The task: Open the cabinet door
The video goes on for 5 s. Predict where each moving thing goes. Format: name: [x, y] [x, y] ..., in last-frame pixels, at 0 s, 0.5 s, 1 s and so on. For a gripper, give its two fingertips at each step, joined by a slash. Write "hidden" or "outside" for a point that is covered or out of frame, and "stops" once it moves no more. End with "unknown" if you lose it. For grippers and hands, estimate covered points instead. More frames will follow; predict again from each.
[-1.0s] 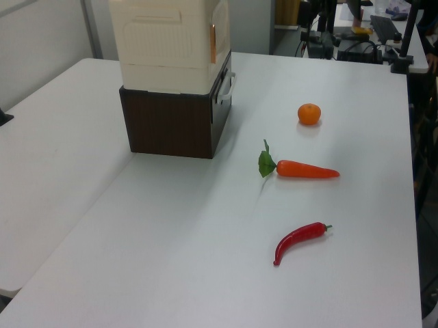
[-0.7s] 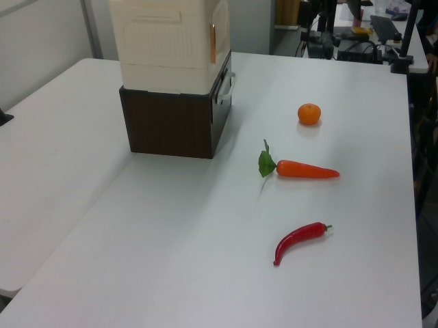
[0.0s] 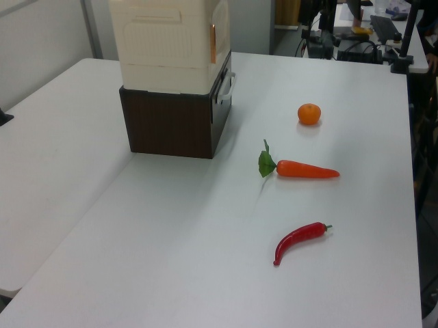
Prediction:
gripper: [321, 31]/[305, 39] [321, 30]/[305, 39] [321, 30]/[305, 39] [321, 30]/[305, 39] [320, 31]/[304, 39] [316, 31]/[302, 37] [301, 29]/[288, 33] [253, 36]/[241, 42] [230, 41]/[221, 47] [219, 43]/[212, 49] [214, 45]/[212, 46]

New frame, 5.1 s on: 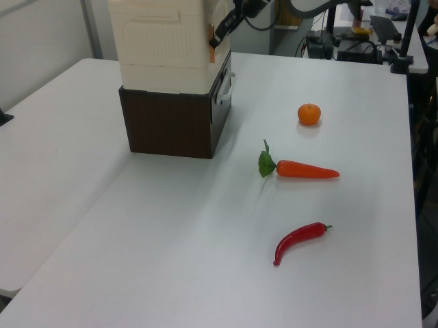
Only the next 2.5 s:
cream cabinet door with copper handle: [219, 31] [221, 31] [235, 30] [257, 25] [266, 21] [268, 18]
gripper: [214, 45]/[212, 46] [217, 45]/[215, 47] [248, 44]/[246, 46] [304, 38]/[296, 45] [331, 35]/[319, 45] [329, 39]/[317, 48]

